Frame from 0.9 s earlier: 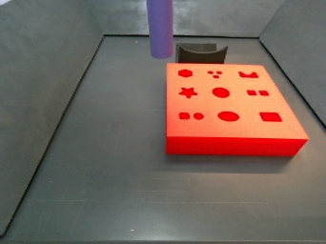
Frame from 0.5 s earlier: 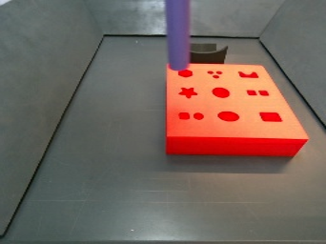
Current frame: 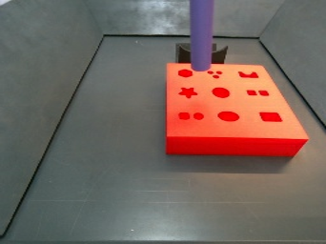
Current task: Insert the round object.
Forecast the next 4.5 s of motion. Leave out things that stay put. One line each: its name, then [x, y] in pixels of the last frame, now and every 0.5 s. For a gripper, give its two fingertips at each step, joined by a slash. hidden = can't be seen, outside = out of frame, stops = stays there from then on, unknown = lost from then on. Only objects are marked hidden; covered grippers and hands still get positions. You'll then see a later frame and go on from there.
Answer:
purple cylinder peg: [202, 17] [215, 29] [227, 42] [229, 47] [232, 51] [233, 53] [231, 56] [227, 68] [225, 78] [223, 80]
gripper: outside outside [243, 19]/[218, 22] [243, 24]/[219, 26] [252, 31]/[228, 33] [247, 29]/[223, 31] [246, 31]/[222, 33] [237, 36]/[214, 38] [240, 60]/[218, 61] [236, 61]/[214, 62]

